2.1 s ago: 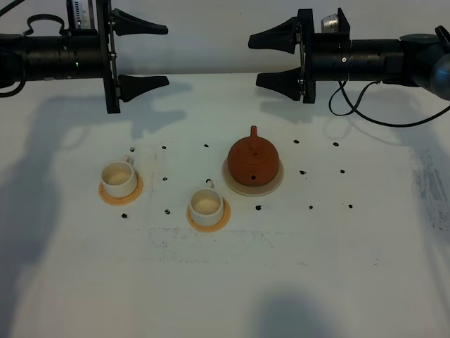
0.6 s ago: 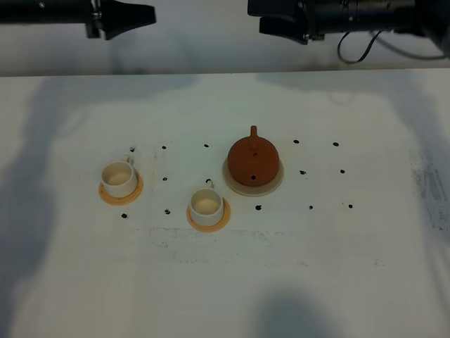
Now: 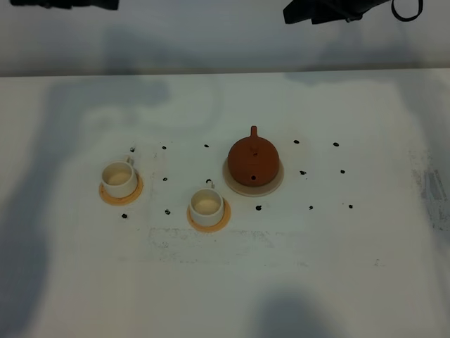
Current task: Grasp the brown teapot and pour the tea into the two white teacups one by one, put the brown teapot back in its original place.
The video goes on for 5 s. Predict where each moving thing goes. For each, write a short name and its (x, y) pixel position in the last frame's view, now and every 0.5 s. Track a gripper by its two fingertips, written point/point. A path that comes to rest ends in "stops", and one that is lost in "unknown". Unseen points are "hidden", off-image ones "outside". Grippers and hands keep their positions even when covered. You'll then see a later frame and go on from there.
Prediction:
left gripper: (118, 6)/(118, 0) (42, 27)/(43, 13) outside outside outside outside outside outside outside outside outside
right gripper: (284, 17)/(311, 19) (284, 15)/(312, 18) (316, 11)/(351, 10) outside outside outside outside outside (437, 23)/(449, 28) (436, 39)/(449, 50) (424, 32)/(437, 46)

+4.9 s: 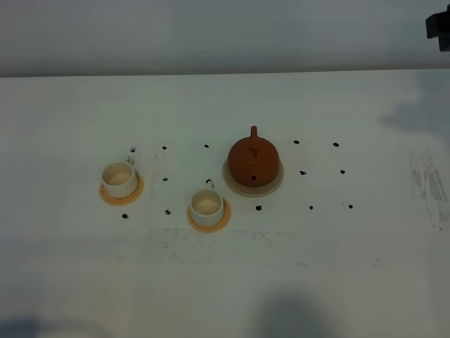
right gripper: (427, 30)/(440, 44) (408, 42)/(421, 55) (356, 57)/(370, 69) (277, 74)/(293, 85) (254, 91)/(272, 100) (234, 108)/(253, 115) (223, 119)/(243, 125) (225, 122)/(244, 128) (226, 125)/(246, 132) (230, 126)/(250, 132) (233, 127)/(253, 132)

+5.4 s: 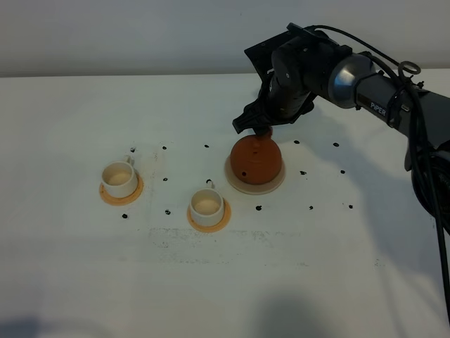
brown teapot: (256, 158) (258, 157) (261, 157) (261, 160) (264, 161) stops
round beige saucer: (255, 169) (257, 168) (260, 167) (259, 170) (261, 170) (262, 170) stops
right gripper: (236, 127)/(256, 132) (241, 129)/(262, 132) (248, 130)/(269, 134) (248, 131)/(269, 135) (252, 134)/(274, 138) (256, 137)/(278, 140) (259, 139)/(281, 143) (261, 141)/(282, 146) (259, 139)/(281, 143) (265, 129)/(286, 130) (263, 110)/(284, 112)

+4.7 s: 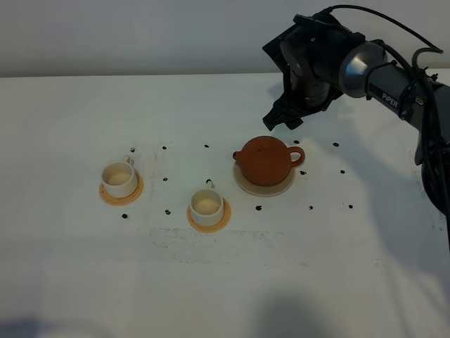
right gripper: (267, 125)/(288, 125) (261, 103)/(282, 105) (275, 115)/(295, 119) (289, 126)/(307, 132) (294, 134)/(311, 142) (292, 141)/(309, 149) (293, 152)/(310, 159) (291, 157)/(309, 164) (293, 166)/(312, 169) (293, 172)/(312, 173) (292, 177)/(312, 177)

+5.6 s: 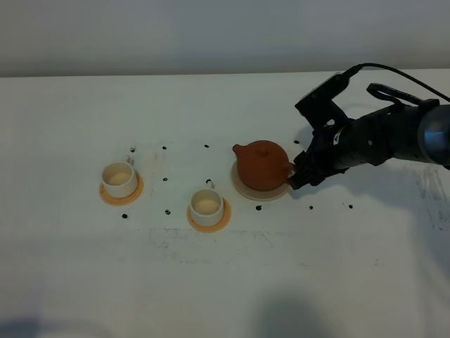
right gripper: (291, 184)/(311, 181) (291, 188)/(311, 184) (292, 193)/(311, 188) (290, 193)/(309, 188) (287, 194)/(306, 189) (284, 197)/(303, 192) (287, 191)/(306, 187) (294, 167)/(310, 167) (274, 158)/(290, 162) (238, 158)/(257, 165) (230, 159)/(251, 169)

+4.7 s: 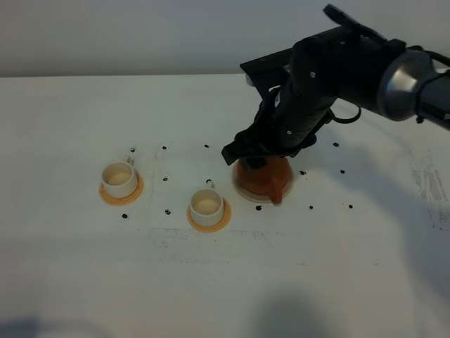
brown teapot: (263, 170) (263, 170) (263, 170) (263, 170) (263, 170) (263, 170) (263, 170) (262, 169) (260, 166) (259, 153) (260, 139)
right gripper: (225, 158)/(245, 166) (233, 160)/(254, 170) (241, 162)/(264, 175) (241, 167)/(263, 180) (240, 171)/(262, 186) (239, 175)/(264, 189) (241, 180)/(270, 191) (242, 181)/(274, 190) (243, 178)/(274, 185) (246, 169)/(276, 174) (249, 159)/(278, 163)

